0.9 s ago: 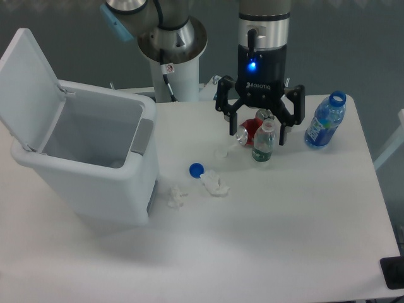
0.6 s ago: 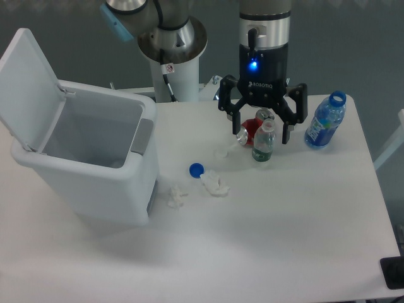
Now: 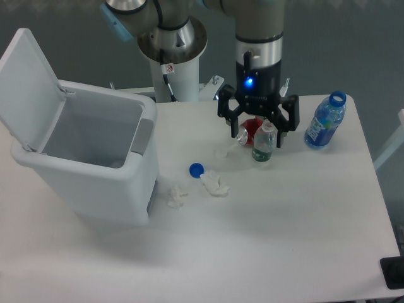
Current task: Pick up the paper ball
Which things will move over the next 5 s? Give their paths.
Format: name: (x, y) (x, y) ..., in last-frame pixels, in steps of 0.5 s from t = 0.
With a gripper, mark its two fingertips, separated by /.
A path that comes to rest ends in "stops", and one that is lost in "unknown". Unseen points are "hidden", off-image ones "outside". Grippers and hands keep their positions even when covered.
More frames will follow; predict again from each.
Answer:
crumpled white paper ball: (177, 196) (177, 196) (177, 196) (177, 196) (177, 196) (177, 196) (177, 196) (177, 196) (177, 198) (178, 201) (183, 207)
gripper: (279, 146)/(237, 137) (252, 164)/(217, 150) (217, 192)/(193, 168) (205, 197)/(190, 169) (189, 196)/(178, 167) (188, 199)/(176, 170) (184, 202)/(173, 173) (184, 203)/(173, 175) (184, 200)/(177, 183) (185, 192)/(185, 192) (186, 194)/(186, 194)

